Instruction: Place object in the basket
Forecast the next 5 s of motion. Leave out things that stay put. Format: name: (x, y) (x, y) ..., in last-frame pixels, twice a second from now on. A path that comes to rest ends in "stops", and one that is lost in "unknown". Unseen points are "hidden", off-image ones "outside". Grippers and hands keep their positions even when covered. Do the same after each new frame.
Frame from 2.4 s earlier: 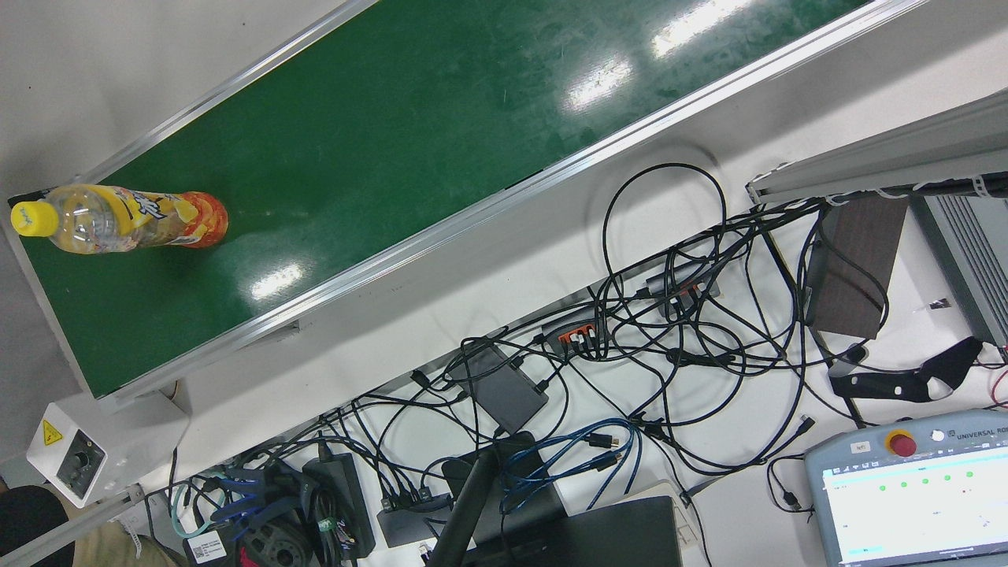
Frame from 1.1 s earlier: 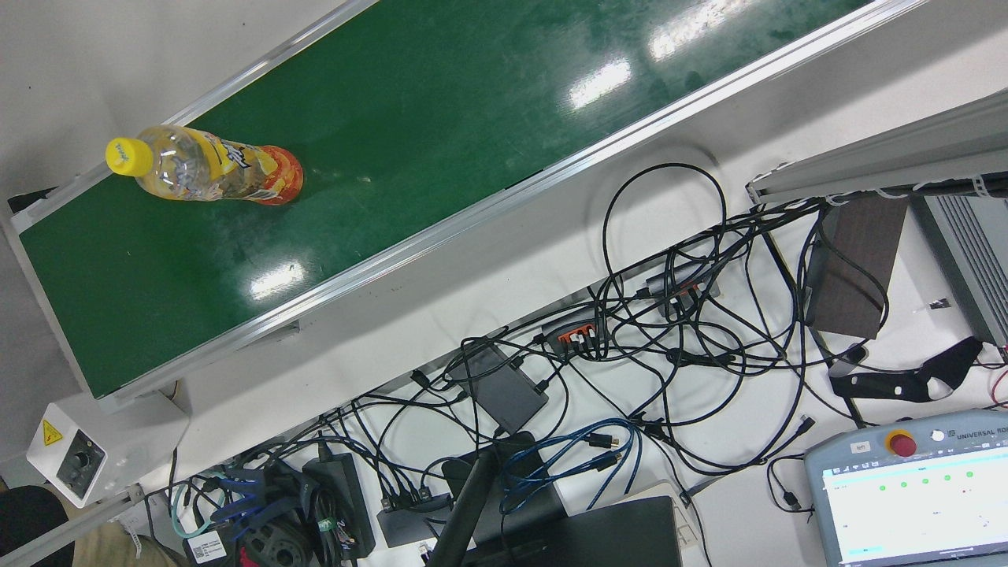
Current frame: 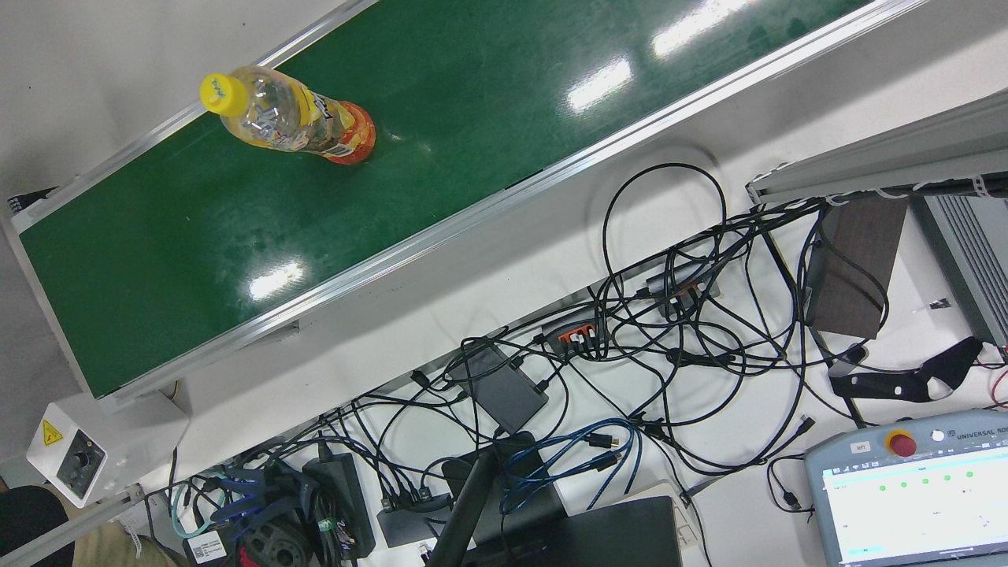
plastic bottle with yellow cap: (295, 118) (334, 94) (373, 71) (417, 48) (462, 27) (507, 5) (552, 0) (598, 0) (632, 0) hidden hidden

